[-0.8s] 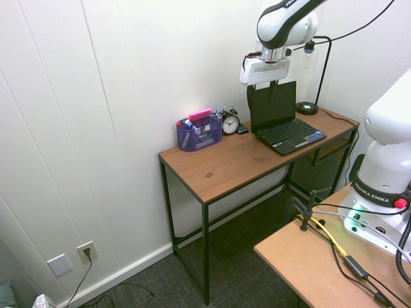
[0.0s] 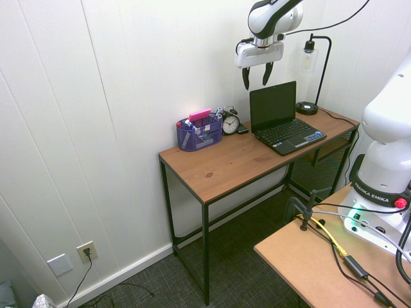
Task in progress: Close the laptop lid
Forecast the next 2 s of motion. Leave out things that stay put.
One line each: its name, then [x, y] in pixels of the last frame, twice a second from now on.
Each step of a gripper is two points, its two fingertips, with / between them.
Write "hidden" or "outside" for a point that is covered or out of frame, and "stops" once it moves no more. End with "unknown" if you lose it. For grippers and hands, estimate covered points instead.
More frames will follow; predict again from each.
gripper: [264, 83]/[248, 87] [265, 79]/[249, 82] [266, 84]/[256, 85] [269, 89]/[265, 90] [273, 97]/[273, 97]

